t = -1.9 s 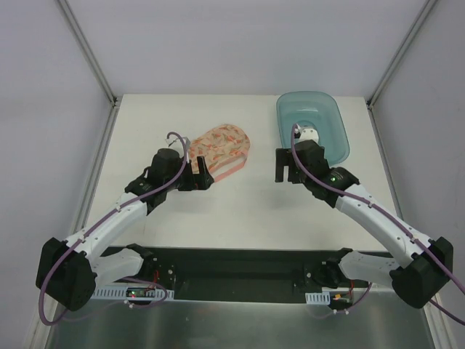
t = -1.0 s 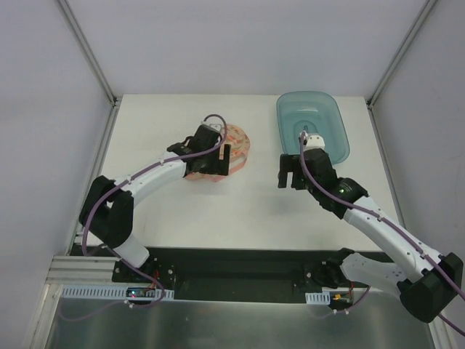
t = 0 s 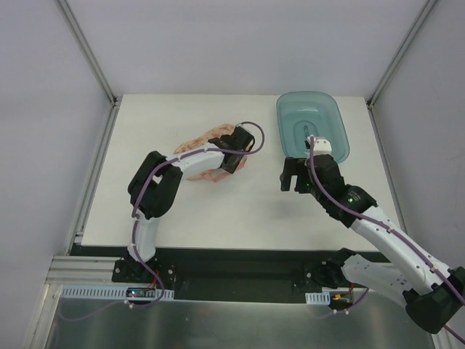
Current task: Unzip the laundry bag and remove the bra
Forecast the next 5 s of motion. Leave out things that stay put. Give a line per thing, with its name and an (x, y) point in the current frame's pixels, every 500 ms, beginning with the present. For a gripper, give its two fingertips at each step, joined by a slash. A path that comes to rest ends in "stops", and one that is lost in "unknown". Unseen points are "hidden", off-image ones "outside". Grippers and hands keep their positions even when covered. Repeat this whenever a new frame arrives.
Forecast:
pink floral laundry bag: (214, 153) (214, 154) (215, 152) (222, 158) (224, 159) (223, 158) (223, 158) (237, 148) (240, 144) (235, 143) (236, 149)
robot's left gripper: (215, 159)/(226, 166) (219, 162)/(220, 163) (210, 145)/(211, 145) (221, 151)/(222, 151) (221, 151)/(221, 151) (219, 148)/(220, 147) (216, 147)/(217, 146) (190, 149)/(212, 147) (193, 163)/(214, 170) (213, 162)/(233, 178) (221, 158)/(221, 158)
robot's right gripper: (281, 176)/(307, 175) (282, 176)/(307, 175) (273, 179)/(298, 177) (246, 178)/(269, 174) (235, 184)/(258, 178) (219, 193)/(240, 186) (222, 180)/(222, 180) (234, 152)/(234, 152) (238, 143)/(238, 143) (235, 140)/(235, 140) (228, 135)/(240, 144)

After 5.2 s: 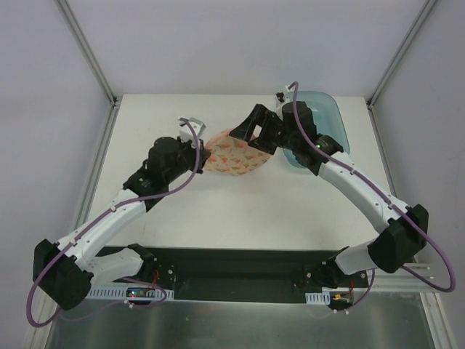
pink floral laundry bag: (236, 152) (224, 132) (229, 120) (230, 119) (224, 124) (223, 140) (238, 151) (248, 153) (245, 153) (242, 154) (241, 156)
robot's left gripper: (209, 151)/(210, 151) (193, 135)/(194, 135) (195, 126)/(196, 126) (196, 127)/(196, 127) (188, 128)/(192, 126) (180, 144)/(204, 148) (172, 140)/(200, 149) (201, 156)/(224, 172) (221, 167)/(238, 190) (242, 171)/(252, 195) (244, 155)/(257, 178)
robot's right gripper: (231, 133)/(249, 142) (261, 159)/(280, 161) (262, 150)/(274, 152) (261, 133)/(264, 137) (263, 137)/(263, 137) (263, 144)/(263, 145) (274, 153)/(275, 153) (274, 151)/(275, 151) (273, 152)/(273, 152) stops

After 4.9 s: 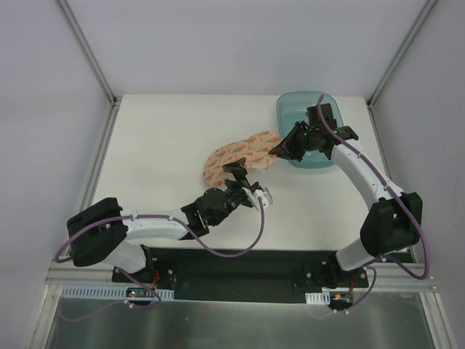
pink floral laundry bag: (240, 156) (241, 154) (242, 153) (234, 160) (235, 180) (234, 182) (235, 182) (235, 182) (233, 182) (227, 179) (232, 180)
robot's left gripper: (245, 157)/(257, 180) (245, 148)/(259, 172) (256, 160)/(256, 161) (243, 149)/(244, 149) (246, 160)/(247, 161) (246, 160)/(246, 161) (246, 160)/(246, 160) (245, 160)/(246, 160) (241, 163)/(241, 163) (233, 160)/(234, 160) (226, 156)/(242, 170)
robot's right gripper: (271, 153)/(271, 154) (271, 153)/(272, 153) (272, 151)/(272, 151) (265, 153)/(284, 160) (259, 163)/(274, 160) (250, 163)/(260, 161) (248, 158)/(253, 157) (250, 157)/(250, 157) (259, 156)/(259, 156) (267, 151)/(267, 151) (263, 152)/(263, 152)

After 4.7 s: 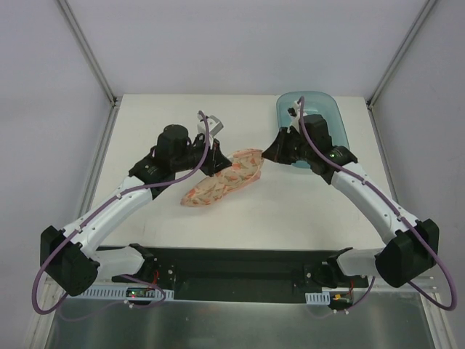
pink floral laundry bag: (226, 179) (237, 181) (246, 165) (247, 159) (246, 156) (241, 160) (258, 160) (259, 162) (258, 166) (263, 169) (253, 170)
robot's left gripper: (231, 161)/(231, 162) (230, 149)/(246, 164) (233, 132)/(250, 150) (235, 131)/(253, 149) (245, 136)/(246, 137) (232, 136)/(232, 137) (218, 133)/(236, 149) (234, 117)/(249, 141) (243, 122)/(250, 149) (256, 125)/(258, 154) (253, 150)/(253, 151)
robot's right gripper: (264, 154)/(264, 154) (260, 150)/(260, 150) (259, 137)/(259, 137) (255, 134)/(255, 134) (259, 134)/(259, 134) (274, 141)/(274, 141) (270, 143)/(270, 143) (264, 145)/(264, 145) (260, 149)/(260, 149) (258, 151)/(258, 151) (258, 152)/(258, 152)

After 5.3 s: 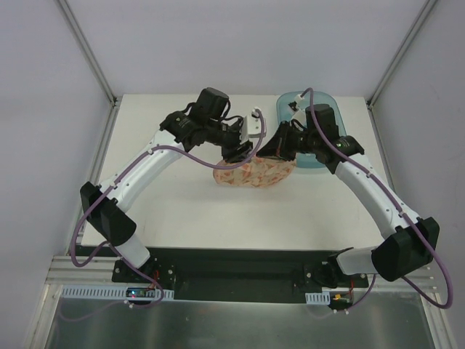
pink floral laundry bag: (255, 171) (256, 170) (258, 165) (255, 158) (245, 156) (252, 161) (269, 176) (259, 183) stops
robot's left gripper: (251, 148)/(252, 160) (252, 150)/(253, 158) (251, 157)/(251, 158) (244, 151)/(244, 152) (226, 148)/(226, 149) (223, 147)/(223, 148) (233, 130)/(242, 154) (264, 137)/(273, 162) (265, 155)/(285, 172) (272, 153)/(284, 163) (275, 158)/(284, 166)
robot's right gripper: (258, 154)/(258, 154) (258, 153)/(258, 153) (262, 152)/(262, 152) (280, 143)/(280, 143) (294, 145)/(294, 145) (302, 154)/(302, 154) (284, 150)/(284, 150) stops

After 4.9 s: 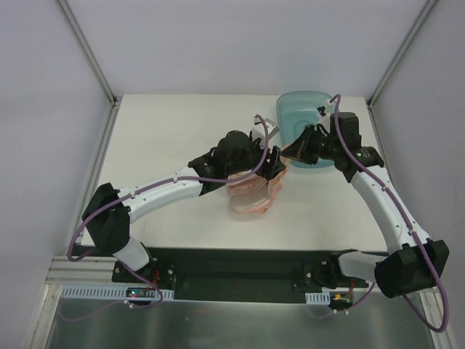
pink floral laundry bag: (258, 183) (255, 185) (244, 184) (225, 172) (218, 162) (220, 166) stops
robot's left gripper: (273, 156)/(286, 166) (275, 166)/(276, 167) (256, 165)/(256, 165) (228, 149)/(229, 149) (232, 132)/(233, 132) (216, 137)/(237, 145) (232, 163)/(246, 174) (232, 160)/(241, 167) (234, 165)/(234, 166) (230, 164)/(231, 164) (193, 144)/(194, 144)
robot's right gripper: (282, 153)/(282, 153) (284, 152)/(284, 152) (288, 155)/(288, 155) (256, 144)/(271, 151) (263, 154)/(284, 161) (276, 164)/(298, 169) (277, 168)/(300, 173) (277, 170)/(300, 175) (278, 170)/(302, 176) (287, 165)/(311, 172) (271, 166)/(294, 170)

